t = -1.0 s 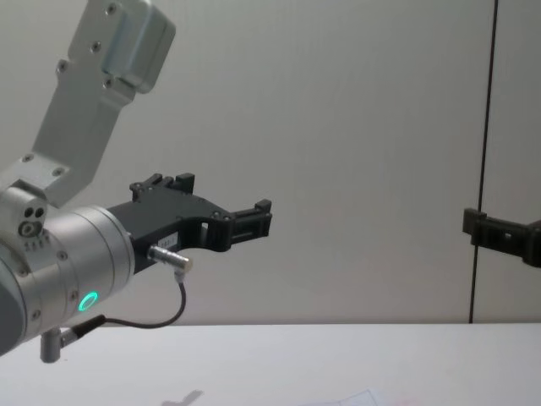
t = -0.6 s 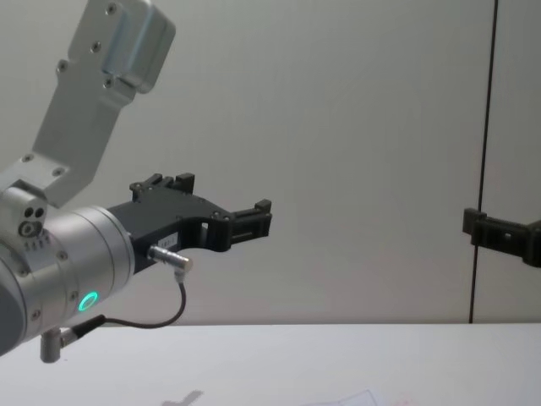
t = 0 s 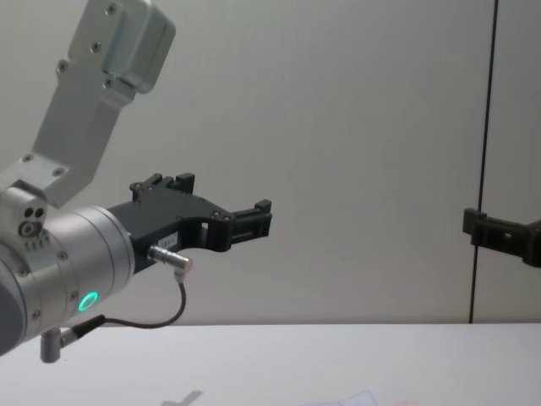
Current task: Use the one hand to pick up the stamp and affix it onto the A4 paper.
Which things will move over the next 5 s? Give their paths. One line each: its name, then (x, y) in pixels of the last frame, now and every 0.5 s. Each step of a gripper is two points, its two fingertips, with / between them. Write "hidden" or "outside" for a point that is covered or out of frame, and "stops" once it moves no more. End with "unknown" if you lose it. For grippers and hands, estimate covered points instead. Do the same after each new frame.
wooden stamp: hidden hidden hidden hidden hidden hidden hidden hidden hidden (441, 353) (370, 366)
robot's right gripper: (450, 232)/(523, 218) (453, 239)/(526, 226) (479, 283)/outside (519, 342)/outside outside outside outside outside (503, 357)/(518, 350) (397, 372)/(411, 365) (335, 382)/(348, 374)

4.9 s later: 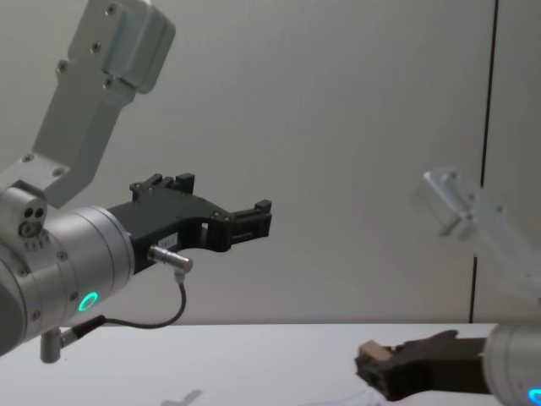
wooden stamp: (379, 363) (336, 378) (317, 398) (315, 402) (325, 378) (346, 325) (402, 280) (483, 308) (539, 346) hidden hidden
robot's right gripper: (346, 380)/(359, 372) (304, 399)/(317, 390) outside outside outside (306, 331)/(319, 325) (363, 264)/(377, 261) (448, 309)/(462, 305) (524, 362)/(539, 357) outside outside

